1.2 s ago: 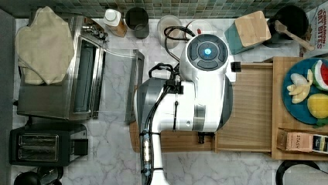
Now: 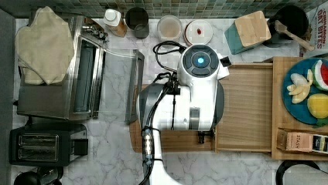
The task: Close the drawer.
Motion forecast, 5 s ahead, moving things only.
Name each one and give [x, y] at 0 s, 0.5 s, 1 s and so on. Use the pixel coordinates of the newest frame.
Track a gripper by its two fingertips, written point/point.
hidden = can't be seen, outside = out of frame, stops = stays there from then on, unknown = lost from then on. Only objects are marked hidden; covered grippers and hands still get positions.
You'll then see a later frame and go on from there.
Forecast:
wooden drawer with black handle: [245, 107] [245, 107] [245, 107] [245, 107] [246, 107] [251, 108] [258, 108] [282, 108] [297, 108] stops
gripper: [192, 87]/[188, 86] [189, 85]/[185, 83] [188, 87]/[184, 86] [188, 93]/[184, 92] [197, 98]/[193, 97] [200, 98]/[196, 97] [211, 99]/[207, 99] [241, 100]/[237, 100] [255, 101]/[251, 101] stops

